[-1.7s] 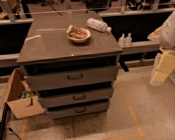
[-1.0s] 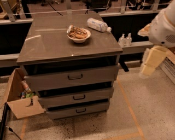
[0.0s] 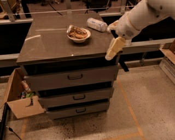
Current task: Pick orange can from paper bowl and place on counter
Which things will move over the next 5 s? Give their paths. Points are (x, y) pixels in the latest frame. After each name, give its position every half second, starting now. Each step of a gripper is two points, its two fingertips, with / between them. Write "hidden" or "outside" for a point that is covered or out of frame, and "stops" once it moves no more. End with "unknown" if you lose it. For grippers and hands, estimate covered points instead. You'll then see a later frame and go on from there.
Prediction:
robot gripper: (108, 58)/(108, 29) (102, 53)/(104, 26) (96, 47)/(99, 23) (90, 42)/(94, 20) (86, 36)/(92, 14) (82, 31)/(91, 8) (78, 30)/(87, 7) (78, 32)/(86, 8) (77, 33)/(85, 9) (78, 35)/(84, 10) (78, 36)/(84, 11)

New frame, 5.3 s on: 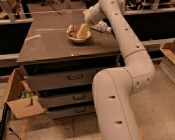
orange can: (77, 32) (77, 31) (77, 31) (78, 30) (78, 30) (77, 26) (75, 22) (67, 25) (61, 29) (56, 34) (55, 39)
robot gripper: (79, 37)/(83, 12) (78, 37)/(81, 16) (77, 36)/(78, 20) (77, 35)/(78, 23) (77, 35)/(78, 25) (77, 31)/(77, 21) (76, 27)/(76, 16) (68, 30)/(67, 19) (63, 34)/(60, 23) (59, 38)/(55, 27) (58, 44)/(54, 33)

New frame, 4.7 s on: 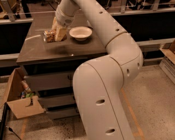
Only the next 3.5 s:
orange can: (55, 36) (55, 41) (55, 43) (55, 44) (55, 43) stops
robot gripper: (58, 40)/(54, 29) (58, 45)/(54, 34) (58, 47)/(53, 37) (58, 48)/(53, 37) (60, 50)/(52, 32) (63, 52)/(53, 26) (65, 49)/(56, 22) (66, 47)/(58, 20)

